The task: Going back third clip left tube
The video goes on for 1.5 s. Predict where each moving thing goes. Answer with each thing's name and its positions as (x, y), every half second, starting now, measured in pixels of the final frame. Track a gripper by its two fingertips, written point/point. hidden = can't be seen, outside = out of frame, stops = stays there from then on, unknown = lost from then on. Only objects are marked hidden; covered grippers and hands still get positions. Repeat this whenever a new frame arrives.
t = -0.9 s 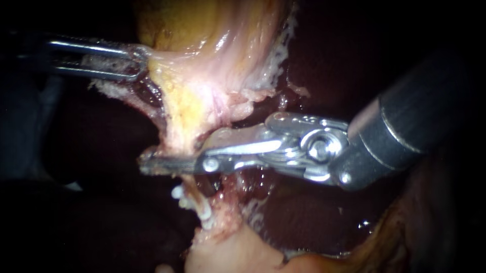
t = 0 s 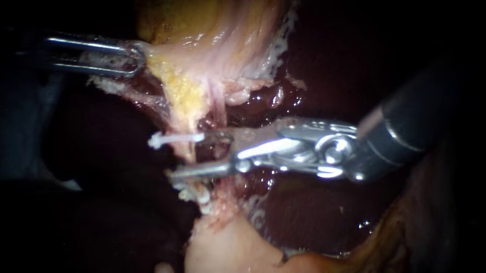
white surgical clip: (175, 139) (175, 137) (178, 137) (199, 138)
yellowish gallbladder: (211, 42) (211, 42) (213, 42) (222, 42)
pale yellowish tube (cystic duct): (188, 154) (187, 154) (190, 154) (207, 155)
reddish tube (cystic artery): (221, 144) (221, 144) (223, 144) (236, 144)
left gripper: (146, 49)/(144, 61) (145, 49)/(143, 61) (150, 49)/(147, 62) (183, 61)/(181, 75)
right gripper: (175, 136)/(169, 177) (269, 134)/(270, 185) (292, 127)/(294, 180) (293, 127)/(295, 180)

